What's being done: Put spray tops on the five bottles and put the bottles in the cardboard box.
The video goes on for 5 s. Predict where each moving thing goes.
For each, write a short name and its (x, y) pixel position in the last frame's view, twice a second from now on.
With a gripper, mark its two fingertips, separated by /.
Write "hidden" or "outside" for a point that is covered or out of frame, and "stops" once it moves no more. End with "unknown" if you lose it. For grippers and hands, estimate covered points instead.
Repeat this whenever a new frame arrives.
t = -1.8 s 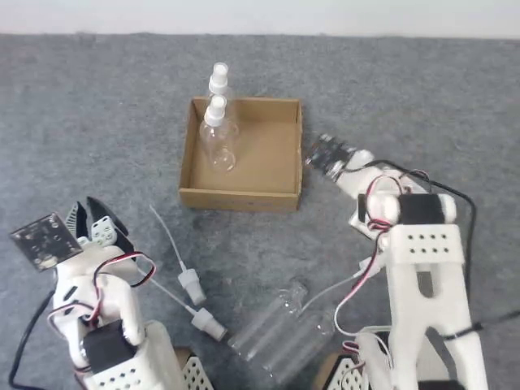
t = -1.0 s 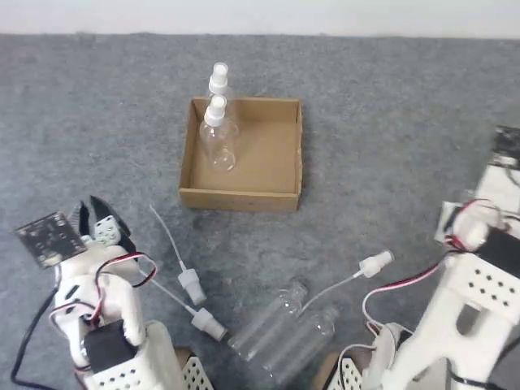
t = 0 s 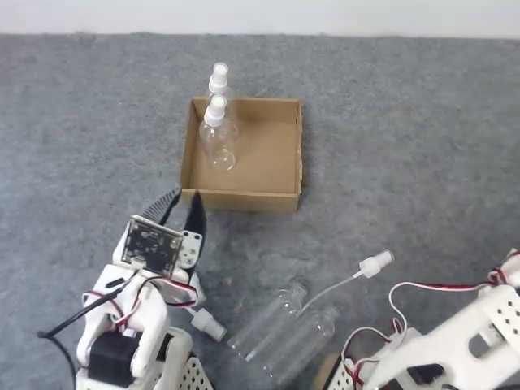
white spray top with tube: (363, 271) (363, 271) (363, 271) (363, 271) (363, 271) hidden hidden hidden hidden (341, 163) (269, 129)
left gripper: (180, 188)/(197, 191) (247, 207)/(265, 211) (318, 237)/(333, 249) (347, 253)/(362, 272) (372, 263)/(386, 288) (377, 258)/(392, 281) (376, 257)/(385, 271) (377, 252)/(386, 264) (381, 214)/(392, 226) (358, 134)/(375, 146) (275, 91)/(301, 103)

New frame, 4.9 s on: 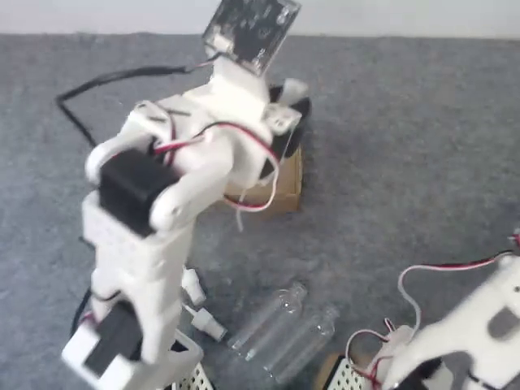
clear plastic bottle: hidden hidden (466, 179) (393, 175) (329, 181) (286, 205) (266, 220) (262, 225) (256, 231) stops
white spray top with tube: (276, 124) (238, 149) (204, 168) (185, 165) (165, 170) (147, 192) (140, 202) (152, 188) (167, 176) (172, 171) (176, 170)
left gripper: (284, 86)/(309, 98) (240, 113)/(269, 124) (201, 133)/(232, 143) (176, 130)/(209, 136) (148, 138)/(183, 141) (120, 166)/(158, 166) (109, 181)/(149, 180) (119, 168)/(160, 166) (137, 155)/(174, 153) (143, 148)/(179, 146) (149, 147)/(184, 146)
right gripper: outside outside (442, 173)/(490, 170) (366, 169)/(413, 160) (299, 176)/(344, 160) (254, 200)/(293, 177) (236, 218)/(269, 192) (231, 226)/(263, 198) (224, 233)/(255, 203) stops

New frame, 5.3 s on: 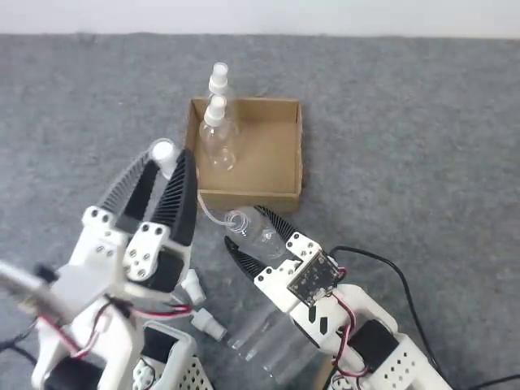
clear plastic bottle: (255, 232) (255, 232) (255, 232) (255, 232) (256, 233) (258, 233) (260, 234) (257, 234) (249, 233) (244, 231) (242, 220)
white spray top with tube: (179, 172) (201, 174) (216, 186) (227, 203) (232, 210) (233, 212) (235, 214) (240, 220) (251, 232) (250, 234) (253, 228)
left gripper: (152, 149)/(187, 149) (180, 152)/(212, 151) (198, 159)/(229, 159) (211, 165)/(243, 170) (198, 167)/(232, 170) (171, 166)/(207, 165) (144, 165)/(183, 159) (172, 171)/(210, 170) (203, 177)/(241, 183) (182, 177)/(219, 178) (125, 177)/(159, 164)

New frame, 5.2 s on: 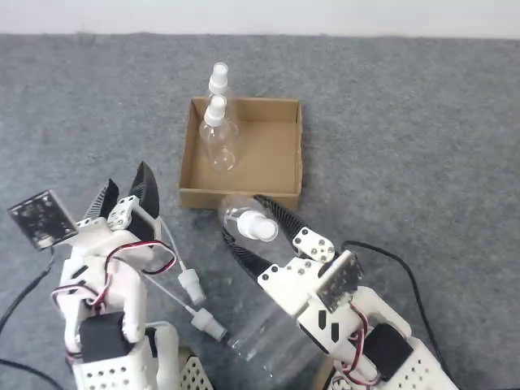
clear plastic bottle: (240, 215) (221, 193) (207, 175) (199, 168) (206, 162) (209, 167) (206, 167) (214, 167) (217, 168) stops
white spray top with tube: (255, 225) (226, 196) (198, 164) (191, 149) (200, 141) (206, 147) (202, 149) (210, 147) (213, 148) stops
left gripper: (110, 179)/(143, 161) (110, 179)/(143, 161) (110, 179)/(143, 161) (110, 179)/(143, 161) (110, 179)/(143, 161) (110, 179)/(143, 161) (110, 179)/(143, 161) (110, 179)/(143, 161) (108, 173)/(142, 156) (106, 170)/(141, 153) (104, 169)/(137, 151)
right gripper: (223, 227)/(254, 196) (199, 204)/(231, 171) (178, 176)/(210, 147) (174, 166)/(206, 141) (180, 157)/(215, 136) (185, 163)/(220, 142) (184, 167)/(219, 145) (193, 168)/(230, 148) (198, 173)/(235, 150) (201, 177)/(236, 152) (206, 181)/(242, 156)

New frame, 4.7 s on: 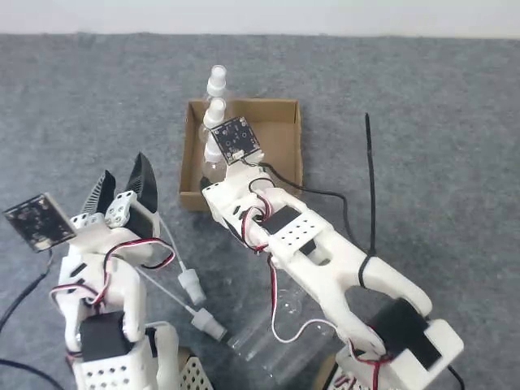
clear plastic bottle: (267, 322) (267, 322) (267, 322) (267, 322) (267, 322) (267, 322) (267, 322) (266, 323) (264, 322) (262, 322) (253, 324)
left gripper: (106, 170)/(141, 152) (102, 169)/(135, 151) (94, 177)/(127, 158) (85, 185)/(118, 165) (78, 192)/(110, 171) stops
right gripper: (201, 178)/(236, 152) (209, 184)/(245, 159) (230, 213)/(268, 193) (252, 242)/(290, 227) (269, 274)/(308, 263) (258, 292)/(297, 286) (248, 309)/(287, 309) (247, 316)/(284, 319) (252, 307)/(287, 311) (251, 304)/(285, 308) (241, 306)/(275, 309)

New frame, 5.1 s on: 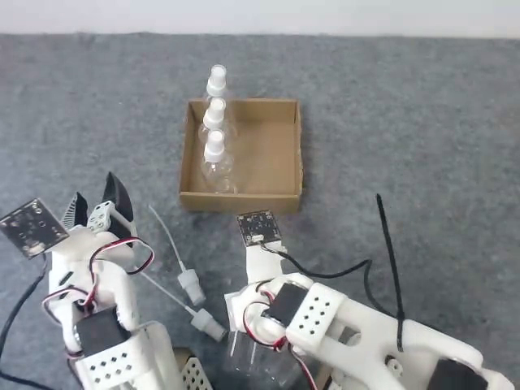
clear plastic bottle: (251, 324) (265, 313) (291, 281) (349, 262) hidden hidden hidden hidden hidden hidden (360, 237)
clear plastic bottle: (303, 349) (310, 351) (301, 345) (298, 345) (281, 326) (278, 322) stops
left gripper: (77, 192)/(110, 171) (77, 192)/(110, 171) (77, 192)/(110, 171) (77, 192)/(110, 171) (81, 194)/(112, 173) (81, 194)/(113, 174) (81, 194)/(113, 174) (81, 194)/(113, 174) (81, 194)/(114, 174) (82, 195)/(117, 178) (83, 197)/(119, 182)
right gripper: (239, 307)/(273, 309) (248, 294)/(282, 291) (271, 266)/(306, 258) (327, 249)/(361, 236) (340, 237)/(372, 224) (342, 234)/(376, 221) (342, 233)/(378, 220) (343, 233)/(380, 219) (345, 232)/(384, 219) (336, 224)/(381, 213) (327, 217)/(375, 208)

